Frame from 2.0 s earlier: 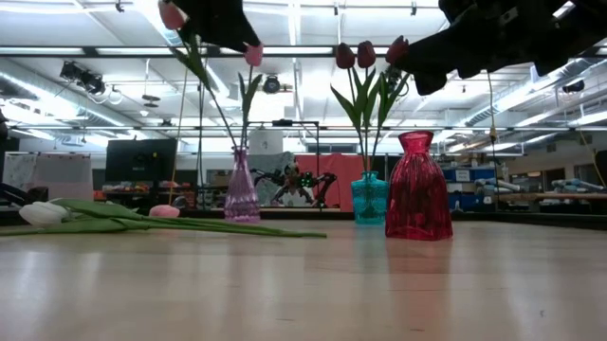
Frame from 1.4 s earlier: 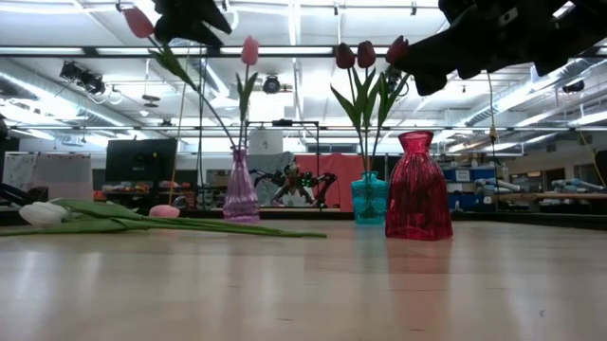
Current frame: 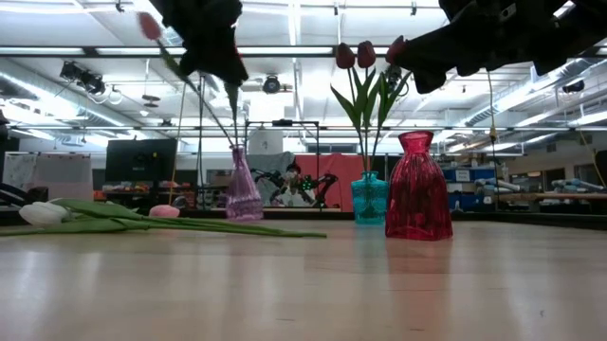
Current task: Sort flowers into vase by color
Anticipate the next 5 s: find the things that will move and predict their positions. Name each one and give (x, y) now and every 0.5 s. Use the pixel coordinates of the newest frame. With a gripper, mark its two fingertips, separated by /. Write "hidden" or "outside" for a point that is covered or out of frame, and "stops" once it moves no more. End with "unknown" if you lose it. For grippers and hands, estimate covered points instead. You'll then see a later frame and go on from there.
pink tulip: (202, 100) (231, 117) (250, 129) stops
pink tulip: (234, 112) (246, 112) (253, 112) stops
pink tulip: (128, 216) (128, 216) (128, 216) (128, 216) (128, 216) (126, 216) (143, 208) (191, 154) (228, 84) (235, 65) (239, 57)
white tulip: (81, 226) (81, 226) (81, 226) (81, 226) (81, 226) (79, 226) (86, 220) (133, 198) (192, 198) (206, 221) (206, 221)
white tulip: (152, 221) (152, 221) (152, 221) (152, 221) (152, 221) (151, 221) (165, 218) (198, 206) (190, 207) (156, 221) (156, 221)
white tulip: (156, 223) (156, 223) (156, 223) (156, 223) (156, 223) (156, 223) (169, 217) (196, 204) (210, 208) (209, 224) (209, 224)
robot's left gripper: (241, 86)/(247, 81) (264, 56)/(269, 47) (188, 98)/(196, 85) (164, 151)/(179, 144) (142, 192)/(155, 195) (150, 216)/(162, 219) (152, 223)/(157, 224) (233, 139)/(234, 139) (247, 32)/(247, 31) (241, 9)/(242, 8) outside

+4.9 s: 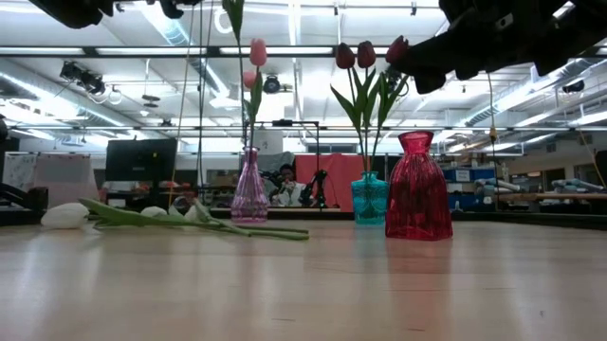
pink tulip: (239, 57) (237, 57) (244, 68) (240, 91) (238, 114) (240, 117) (238, 113) (238, 113) (238, 113) (238, 113) (248, 112)
white tulip: (206, 221) (206, 221) (206, 221) (206, 221) (206, 221) (206, 221) (206, 221) (206, 221) (206, 221) (189, 222) (184, 216)
white tulip: (156, 221) (156, 221) (156, 221) (156, 221) (156, 221) (156, 221) (156, 221) (156, 221) (156, 221) (154, 222) (144, 221)
white tulip: (209, 224) (209, 224) (209, 224) (209, 224) (209, 224) (209, 224) (209, 224) (207, 224) (205, 224) (203, 224) (192, 225)
robot's left gripper: outside outside outside (235, 35)/(235, 34) (232, 76)/(232, 76) (230, 87)/(243, 82) (212, 80)/(226, 74) (200, 182)/(216, 170) (191, 217)/(208, 215) (205, 229)/(222, 227) (194, 229)/(203, 230)
robot's right gripper: (405, 55)/(393, 64) (402, 47)/(391, 56) (403, 44)/(392, 53) (405, 40)/(393, 49) (404, 33)/(392, 43) (403, 30)/(392, 41) (404, 34)/(392, 44) (404, 57)/(393, 66) stops

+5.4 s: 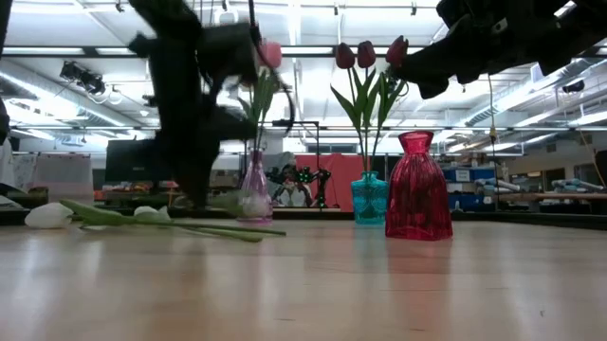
white tulip: (180, 210) (247, 132) (381, 33) (395, 28) (407, 62) (413, 90) (401, 88) (390, 87) (381, 85) stops
white tulip: (136, 221) (136, 221) (136, 221) (136, 221) (136, 221) (136, 221) (136, 221) (136, 221) (136, 221) (133, 214) (106, 180)
robot's left gripper: (196, 210)/(197, 210) (272, 132)/(272, 132) (393, 0)/outside outside outside (411, 53)/(425, 38) (361, 63)/(370, 47) (205, 129)/(212, 124) (130, 191)/(125, 201) (129, 224)/(121, 232) (111, 190)/(110, 191)
robot's right gripper: (402, 64)/(393, 72) (413, 68)/(403, 76) (417, 79)/(412, 87) (417, 81)/(412, 88) (416, 80)/(411, 87) (417, 78)/(412, 86) (418, 79)/(412, 87) (418, 79)/(412, 86) (416, 75)/(411, 83) stops

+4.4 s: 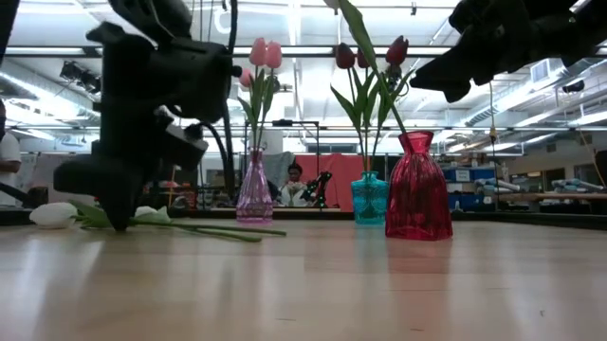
white tulip: (138, 221) (112, 187) (63, 148) (82, 71) (148, 36) (221, 32) (282, 8) (294, 5) (298, 5) (303, 4) (308, 3)
robot's left gripper: (126, 219)/(118, 228) (114, 211)/(112, 212) (49, 155)/(47, 155) (92, 83)/(92, 82) (179, 32)/(180, 30) (236, 20)/(237, 19) outside outside outside outside outside
robot's right gripper: (417, 74)/(411, 82) (417, 73)/(411, 81) (414, 70)/(409, 79) (399, 47)/(395, 56) (415, 20)/(409, 29) outside outside outside outside outside outside

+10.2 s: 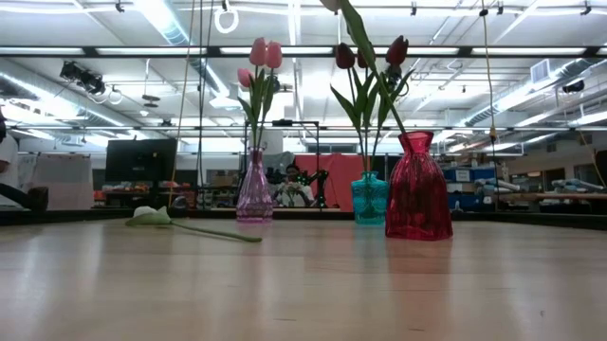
white tulip: hidden (428, 6) (430, 24) (426, 48) (424, 76) (418, 87) (416, 91) stops
white tulip: (182, 225) (182, 225) (182, 225) (182, 225) (182, 225) (182, 225) (182, 225) (182, 225) (179, 226) (165, 226) (159, 218)
robot's left gripper: outside (269, 20)/(270, 3) (243, 87)/(245, 75) (234, 108)/(237, 96) (208, 147)/(216, 131) (186, 174)/(202, 159) (168, 196)/(189, 180) (160, 213)/(182, 200) (162, 229)/(184, 219) (160, 235)/(167, 233) (152, 229)/(152, 228)
robot's right gripper: outside outside outside outside (414, 59)/(410, 66) (427, 71)/(417, 80) (445, 91)/(435, 99) (453, 100)/(441, 107) (450, 97)/(438, 105) stops

